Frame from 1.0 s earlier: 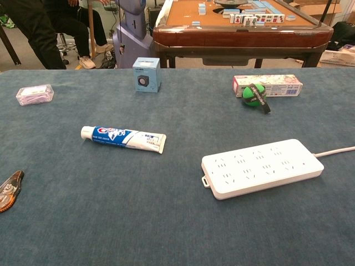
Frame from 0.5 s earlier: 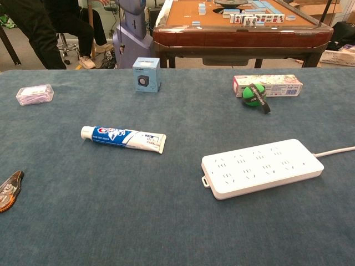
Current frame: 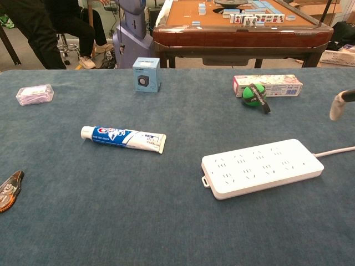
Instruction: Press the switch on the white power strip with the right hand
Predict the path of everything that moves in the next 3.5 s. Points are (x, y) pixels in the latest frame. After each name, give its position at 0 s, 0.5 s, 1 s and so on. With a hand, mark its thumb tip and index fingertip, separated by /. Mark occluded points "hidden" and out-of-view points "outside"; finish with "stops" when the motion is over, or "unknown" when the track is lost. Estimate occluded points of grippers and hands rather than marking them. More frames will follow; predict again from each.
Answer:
right five-fingered robot hand: (354, 108)/(334, 117) (323, 129)/(304, 139) (316, 139)/(298, 149) (313, 142)/(295, 152) (312, 144)/(295, 154) (329, 127)/(309, 138) (354, 101)/(331, 112) outside

